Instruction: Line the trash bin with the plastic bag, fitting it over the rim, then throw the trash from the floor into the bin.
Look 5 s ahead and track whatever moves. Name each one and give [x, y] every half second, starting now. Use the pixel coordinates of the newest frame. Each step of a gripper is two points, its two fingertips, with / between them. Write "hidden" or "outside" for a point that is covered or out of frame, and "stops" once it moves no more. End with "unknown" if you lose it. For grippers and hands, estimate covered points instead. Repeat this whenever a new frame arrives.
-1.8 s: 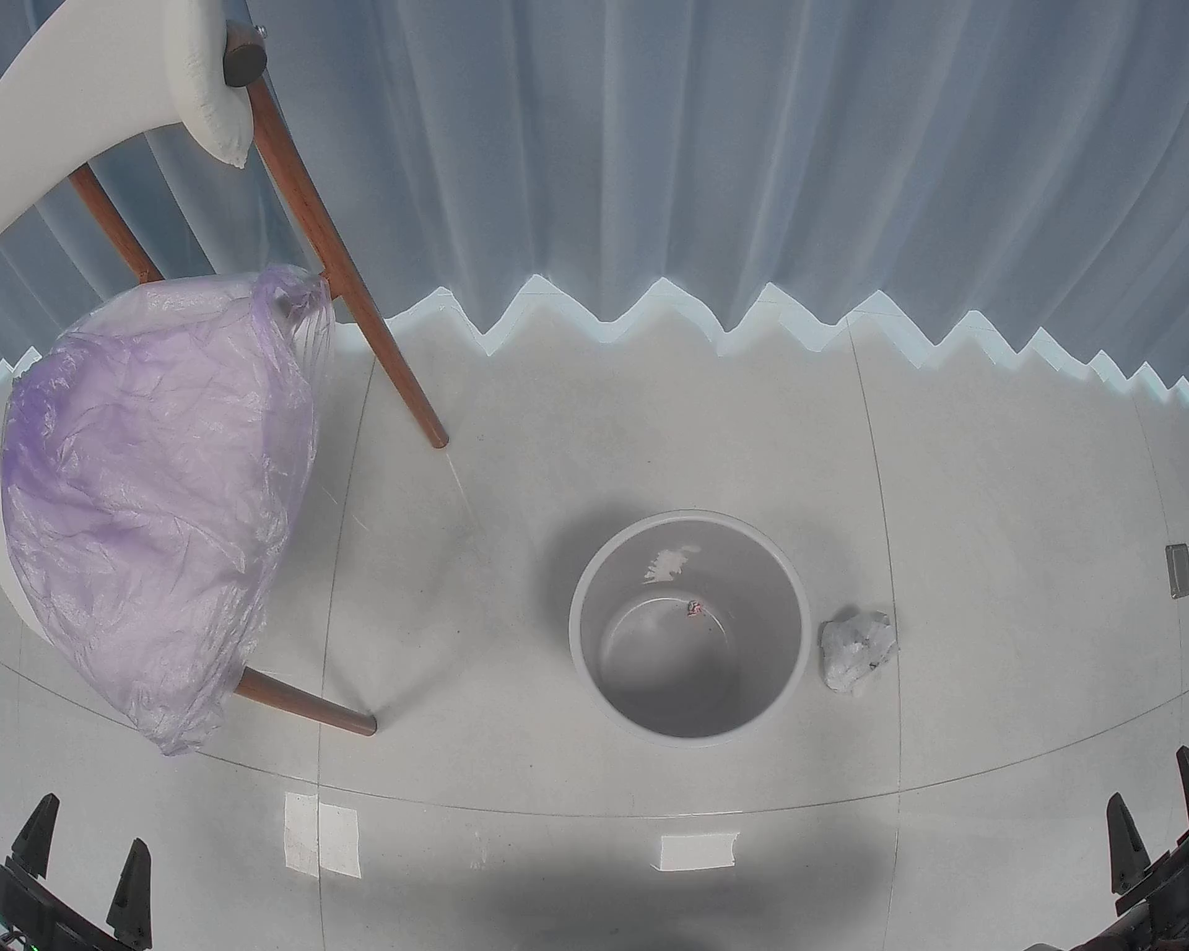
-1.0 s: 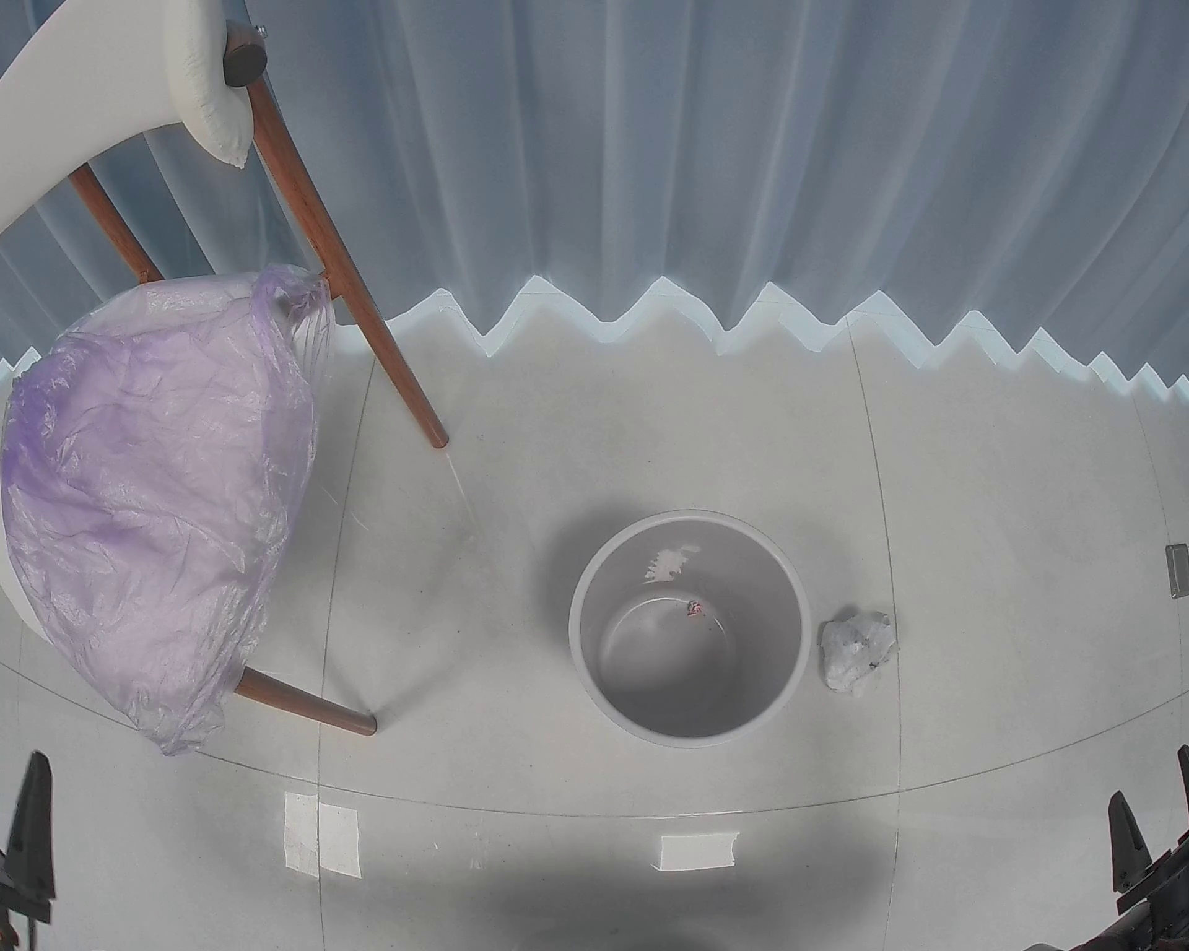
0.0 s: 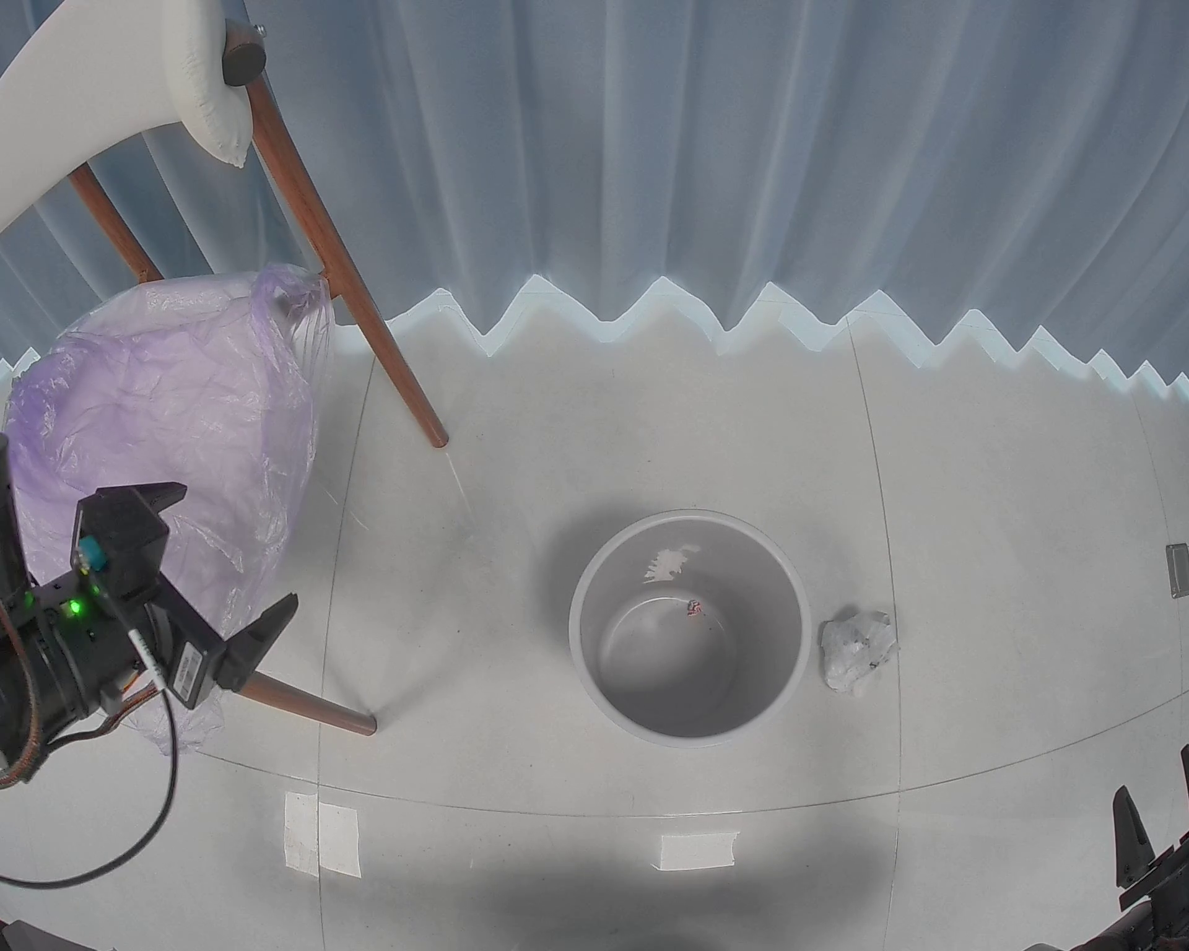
purple plastic bag: [163, 487] [163, 487] [163, 487] [163, 487] [156, 479] [246, 498] [335, 516] [524, 542] [671, 615] [722, 605] [724, 600]
robot's left gripper: [188, 494]/[291, 601] [224, 516]/[322, 610] [224, 491]/[319, 582] [215, 471]/[305, 551] [242, 492]/[247, 496] [266, 447]/[273, 450] [361, 670]/[367, 680] [590, 740]/[597, 759] [799, 601]/[807, 611] [779, 539]/[786, 544] [683, 630]/[688, 633]

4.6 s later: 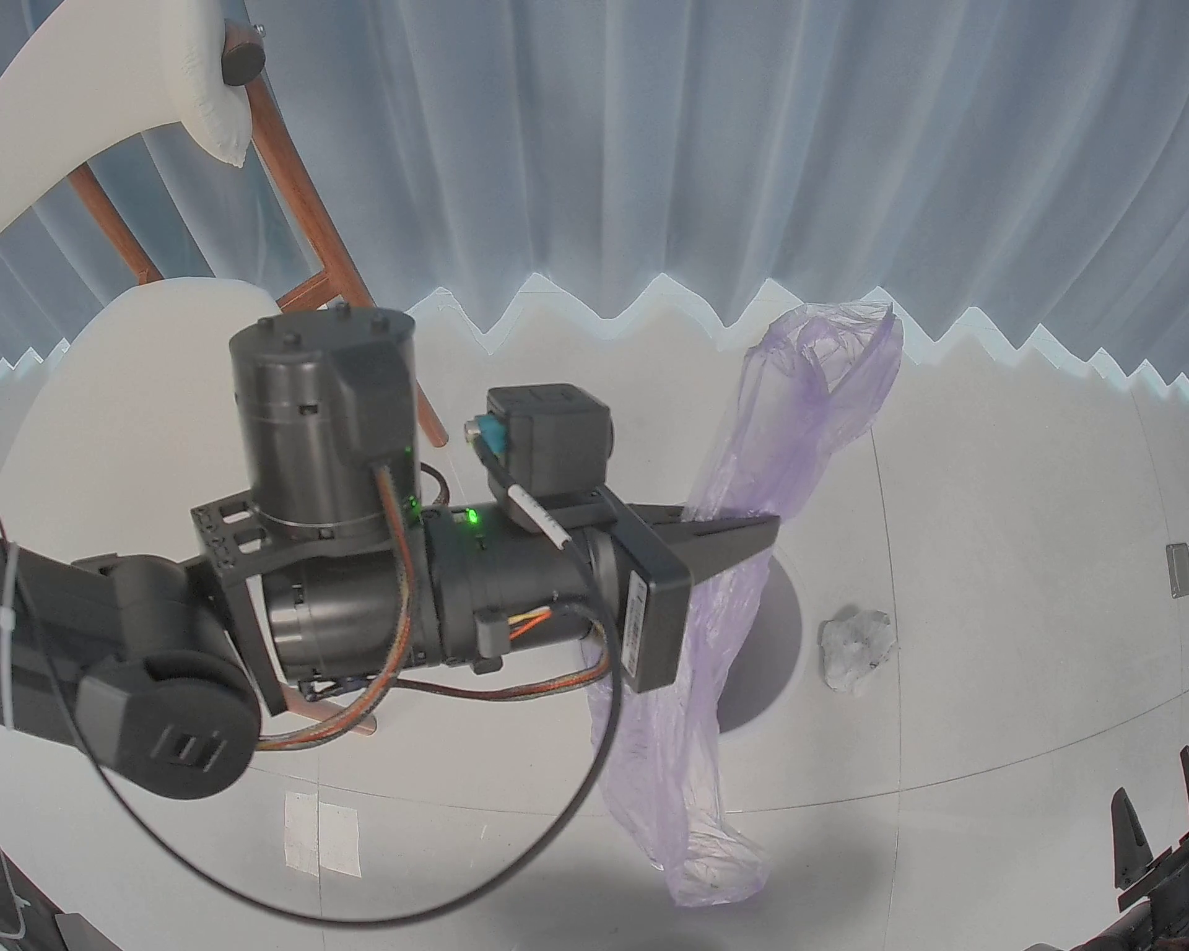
purple plastic bag: [728, 598] [723, 601] [718, 604] [711, 602] [701, 597] [698, 605] [701, 622] [702, 641] [736, 611] [729, 608] [719, 614]
robot's left gripper: [765, 524]/[771, 528] [665, 637]/[670, 641] [649, 583]/[654, 586] [623, 555]/[628, 558] [607, 553]/[612, 555] [611, 581]/[616, 584] [610, 573]/[615, 576] [686, 485]/[691, 488] [707, 484]/[712, 486] [696, 463]/[702, 465] [669, 524]/[674, 526]
robot's right gripper: [1121, 794]/[1183, 756] [1120, 795]/[1183, 755] [1167, 717]/outside [1054, 623]/[1109, 624] [928, 588]/[955, 586] [792, 457]/[796, 456] [730, 521]/[733, 517] [702, 614]/[705, 611] [908, 552]/[911, 551] [873, 692]/[876, 690] [857, 674]/[884, 689]

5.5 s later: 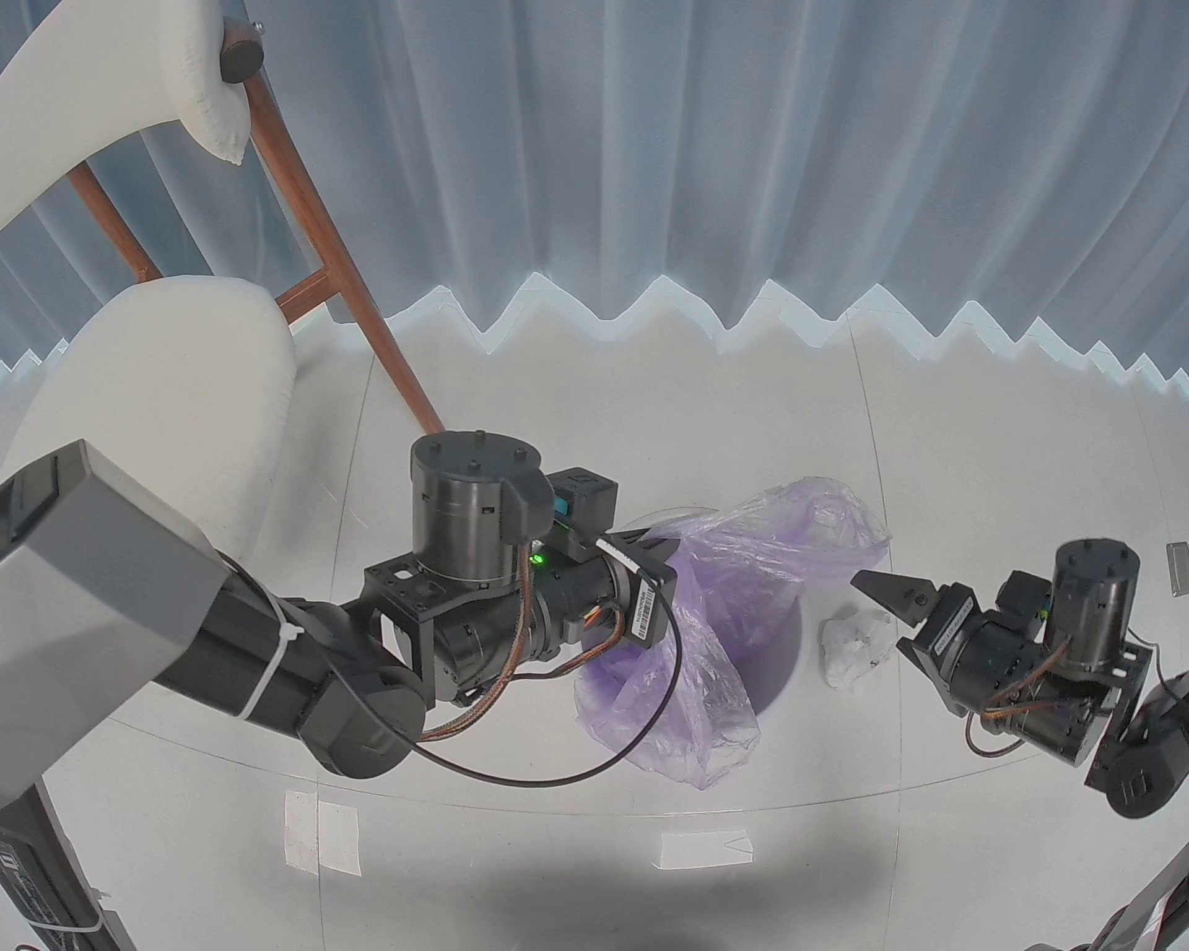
purple plastic bag: [713, 622] [711, 624] [711, 630] [713, 633] [715, 637] [719, 646] [728, 650] [728, 650] [728, 650] [728, 634] [734, 582]
robot's left gripper: [668, 535]/[673, 538] [667, 546]/[672, 549] [672, 556]/[677, 559] [677, 561]/[682, 564] [689, 576]/[695, 579] [640, 544]/[753, 591] [553, 690]/[656, 763] [581, 727]/[667, 813] [590, 725]/[672, 806] [615, 706]/[620, 709] [625, 600]/[630, 601]
robot's right gripper: [858, 584]/[902, 648] [836, 489]/[896, 570] [837, 526]/[901, 597] [821, 563]/[850, 592] [852, 529]/[856, 532] [858, 518]/[862, 519] [875, 529]/[878, 530] [876, 527]/[879, 528] [875, 530]/[879, 532] [878, 527]/[881, 528] [890, 520]/[893, 520]

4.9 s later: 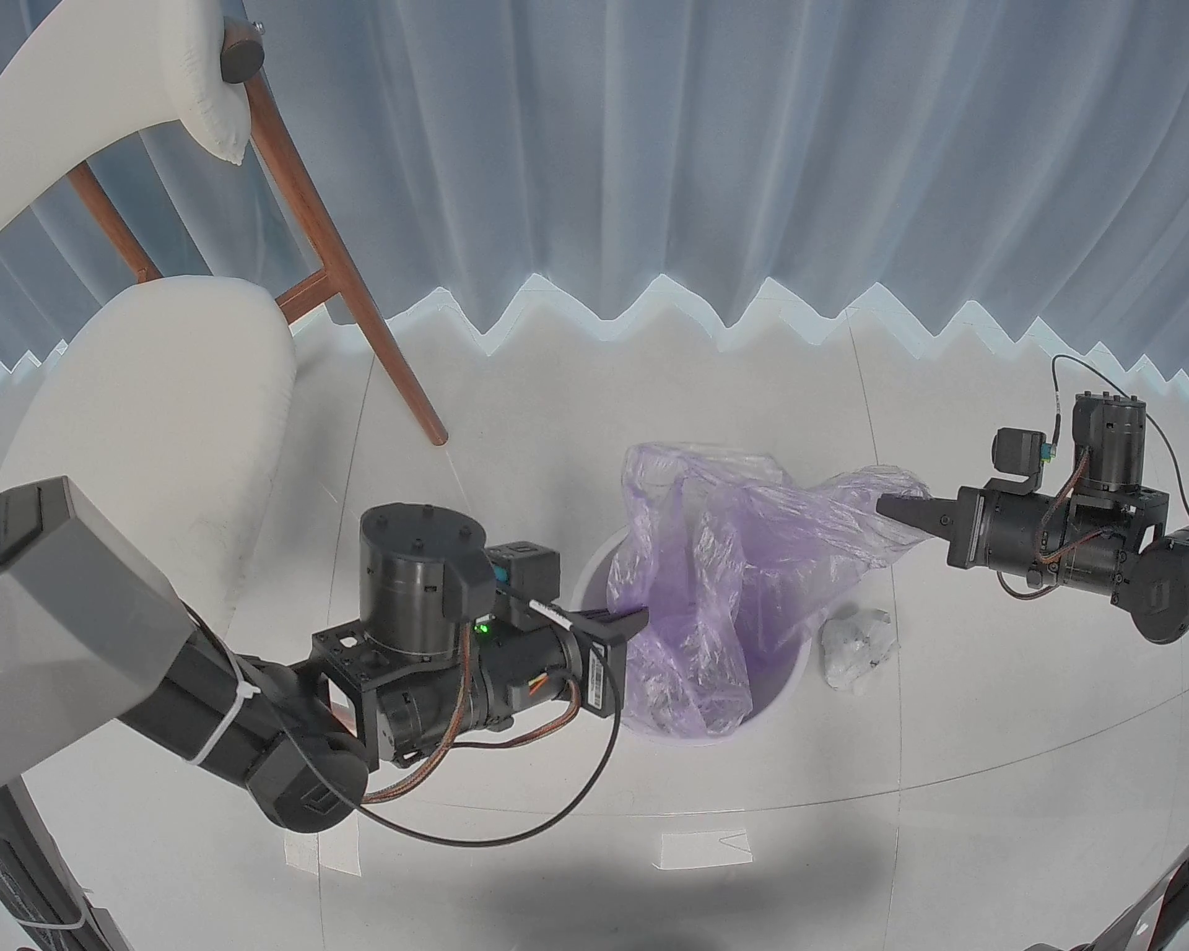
purple plastic bag: [736, 576] [731, 599] [739, 609] [753, 614] [758, 623] [757, 623] [739, 662] [730, 664] [722, 664] stops
robot's left gripper: [638, 615]/[642, 617] [572, 600]/[577, 600] [644, 656]/[649, 656] [657, 658]/[662, 658] [682, 675]/[688, 676] [669, 668]/[674, 669] [566, 691]/[571, 692] [510, 723]/[515, 724] [496, 717]/[501, 718] [513, 676]/[519, 678] [454, 715]/[541, 749]
robot's right gripper: [883, 510]/[886, 510] [899, 569]/[902, 567] [854, 577]/[892, 562] [917, 554]/[966, 597] [809, 572]/[872, 617] [793, 568]/[834, 589] [848, 722]/[852, 723] [795, 756]/[799, 756] [804, 774]/[808, 774] [815, 737]/[819, 738] [802, 774]/[872, 771]

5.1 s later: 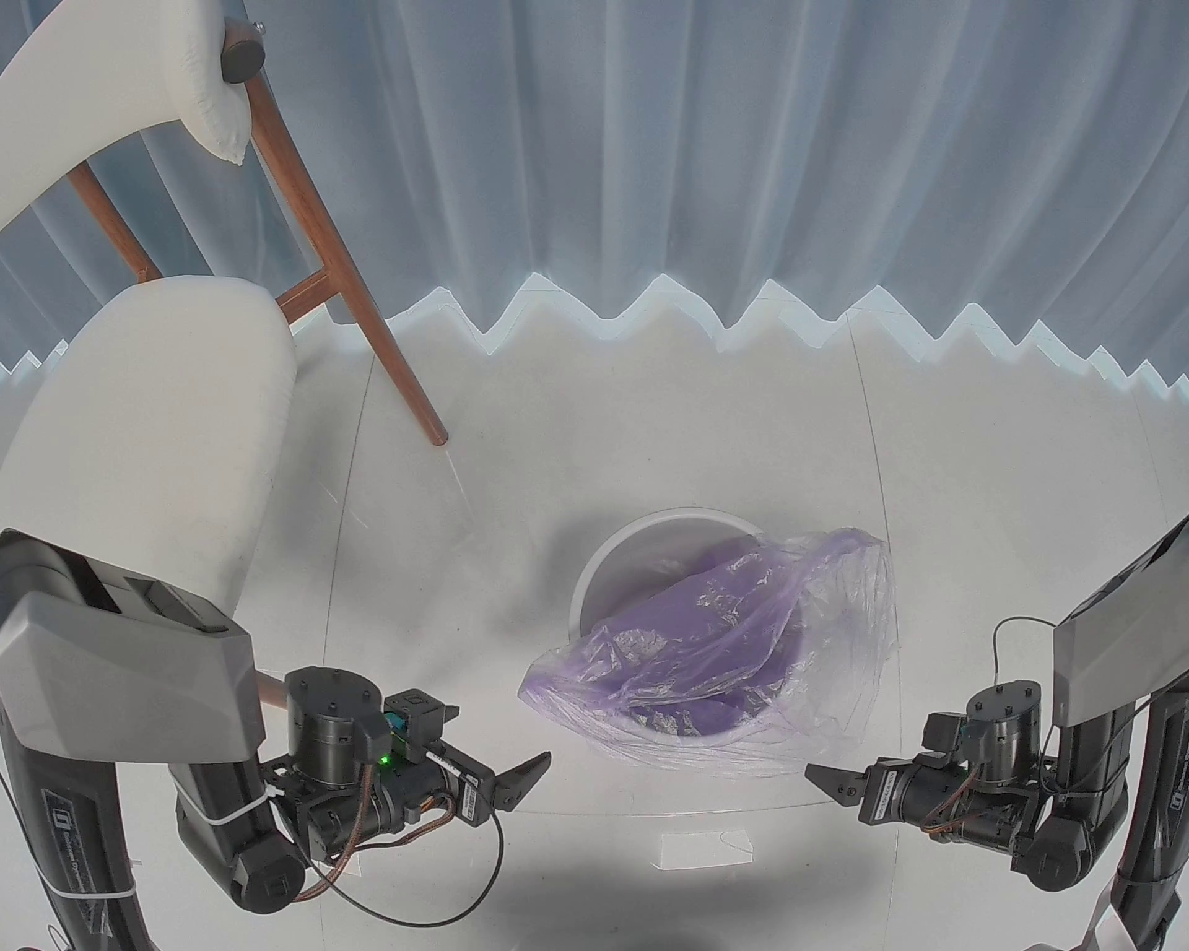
purple plastic bag: [721, 658] [721, 658] [721, 658] [717, 646] [712, 628] [706, 609] [699, 613] [690, 628] stops
robot's left gripper: [457, 712]/[543, 758] [551, 641]/[618, 732] [656, 613]/[707, 715] [696, 638]/[700, 645] [634, 553]/[637, 557] [598, 478]/[602, 480] [554, 478]/[558, 479] [533, 559]/[537, 560] [487, 553]/[561, 576] [459, 612]/[539, 609] [542, 729]/[628, 706]
robot's right gripper: [812, 774]/[881, 769] [854, 682]/[921, 682] [858, 600]/[921, 607] [858, 601]/[920, 609] [866, 575]/[871, 575] [842, 519]/[845, 519] [820, 481]/[823, 482] [813, 522]/[816, 522] [813, 529]/[867, 541] [882, 610]/[933, 626] [903, 622]/[956, 641]

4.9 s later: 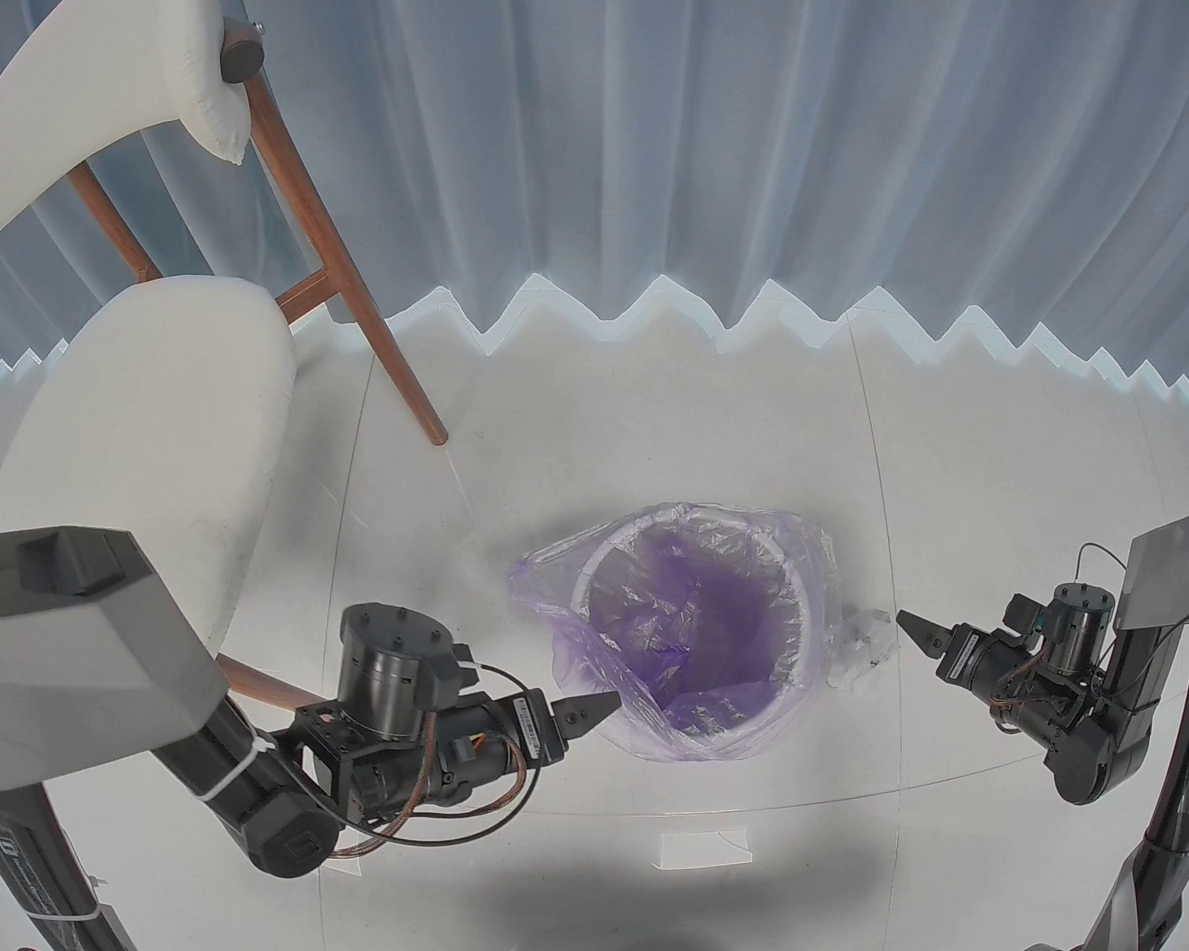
crumpled white trash wad: [856, 650] [856, 650] [856, 650] [856, 650] [856, 650] [856, 650] [856, 650] [856, 650] [858, 653] [904, 587] [933, 527]
robot's left gripper: [528, 723]/[614, 700] [589, 701]/[615, 693] [544, 769]/[549, 769] [567, 752]/[574, 750] [507, 741]/[599, 723] [401, 745]/[502, 742] [237, 641]/[317, 623] [143, 564]/[217, 542] [104, 552]/[176, 532] [76, 550]/[149, 538] [44, 588]/[115, 587]
robot's right gripper: [902, 621]/[955, 640] [903, 624]/[956, 642] [903, 626]/[955, 644] [903, 628]/[956, 646] [918, 616]/[969, 636] [913, 613]/[965, 631] [861, 628]/[915, 637] [845, 629]/[898, 639] [876, 634]/[880, 635] [930, 593]/[934, 595] [989, 499]/[993, 499]

